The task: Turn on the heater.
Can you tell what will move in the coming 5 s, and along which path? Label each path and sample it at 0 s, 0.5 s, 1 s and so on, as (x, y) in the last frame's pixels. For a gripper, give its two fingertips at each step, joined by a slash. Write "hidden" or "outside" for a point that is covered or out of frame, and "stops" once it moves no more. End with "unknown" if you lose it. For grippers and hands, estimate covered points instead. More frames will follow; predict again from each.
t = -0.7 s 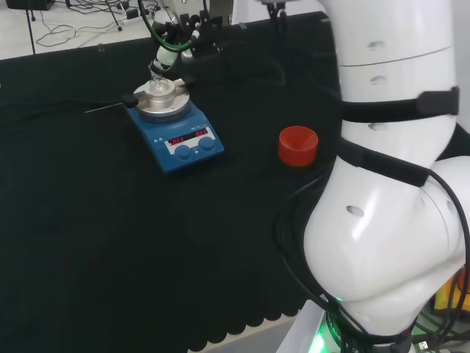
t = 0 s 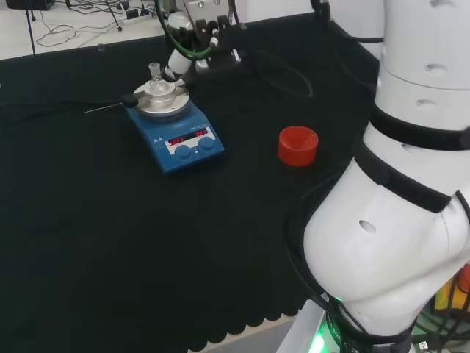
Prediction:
robot gripper: (170, 79)/(167, 73) (179, 99)/(176, 93) (189, 120)/(186, 114) (197, 138)/(194, 132) (197, 147)/(194, 141) (196, 152)/(193, 146) (199, 155)/(196, 149) (201, 158)/(198, 152) stops

